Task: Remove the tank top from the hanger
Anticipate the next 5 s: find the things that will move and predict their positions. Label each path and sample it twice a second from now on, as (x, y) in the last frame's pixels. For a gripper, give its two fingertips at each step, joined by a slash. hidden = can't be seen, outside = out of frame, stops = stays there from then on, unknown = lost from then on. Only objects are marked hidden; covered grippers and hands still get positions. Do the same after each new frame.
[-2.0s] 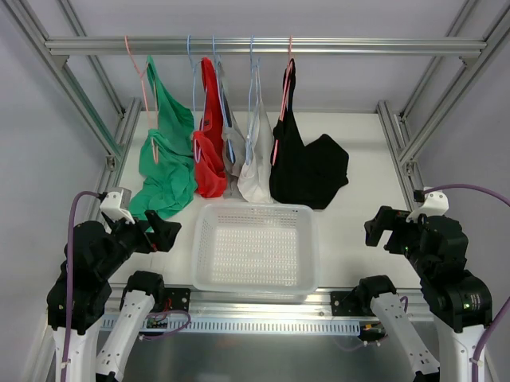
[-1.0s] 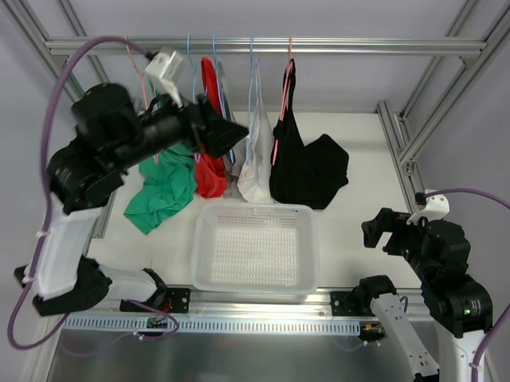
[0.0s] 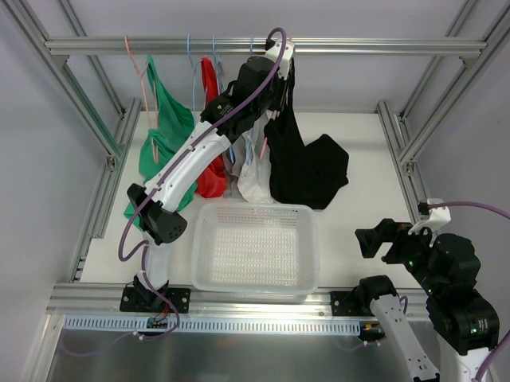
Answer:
black tank top: (304, 162) (304, 161) (309, 160) (315, 164) (311, 173) (315, 175) (337, 166) (346, 186) (353, 202) (351, 206) (351, 206)
pink hanger: (279, 99) (285, 99) (297, 99) (307, 124) (306, 149) (311, 155) (330, 144) (375, 114) (379, 102) (302, 117) (306, 141)
robot's left gripper: (279, 87)/(286, 90) (289, 88)/(289, 88) (303, 85)/(303, 85) (313, 111)/(313, 111) (308, 143)/(308, 143) (311, 154)/(311, 154) (328, 140)/(328, 140) (392, 93)/(392, 93) (369, 104)/(369, 104) (300, 118)/(300, 118) (304, 120)/(304, 120)
robot's right gripper: (358, 230)/(388, 231) (358, 230)/(388, 231) (358, 229)/(388, 230) (344, 197)/(371, 197) (342, 154)/(360, 150) (361, 137)/(361, 137) (430, 119)/(430, 119) (437, 156)/(437, 156) (405, 177)/(405, 178) (377, 186)/(397, 205) (376, 179)/(396, 196)

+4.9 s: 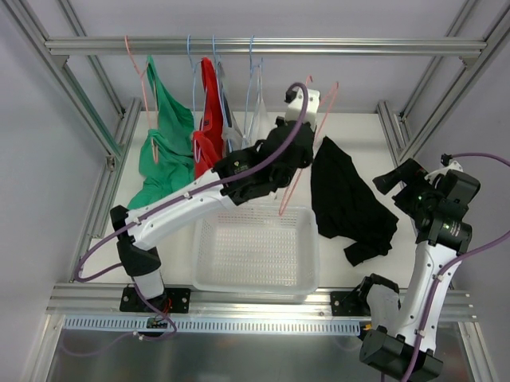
black tank top: (351, 206) (351, 206) (351, 206) (351, 206) (351, 204) (341, 207) (323, 212) (304, 218) (267, 235) (253, 246) (253, 249)
pink hanger: (308, 143) (298, 125) (288, 106) (287, 99) (280, 98) (277, 98) (280, 99) (283, 100) (280, 100) (275, 100) (281, 100)
robot's left gripper: (306, 131)/(306, 131) (286, 79)/(286, 79) (288, 89)/(288, 89) (272, 112)/(305, 122) (245, 152)/(276, 166) (192, 182)/(219, 195) (154, 179)/(188, 184) (157, 147)/(194, 145) (142, 164)/(177, 160) (140, 180)/(175, 176) (134, 208)/(167, 202)
robot's right gripper: (376, 179)/(397, 196) (369, 176)/(389, 191) (358, 173)/(378, 187) (342, 188)/(366, 199) (344, 201)/(355, 205) (367, 173)/(367, 173) (364, 158)/(364, 158) (317, 194)/(317, 194) (256, 214)/(256, 214) (239, 227)/(262, 221) (341, 199)/(373, 202)

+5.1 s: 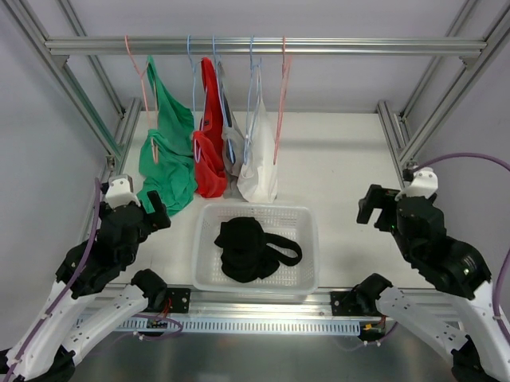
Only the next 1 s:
robot's right gripper: (361, 200)/(395, 205) (373, 213)/(409, 216) (366, 214)/(401, 216)

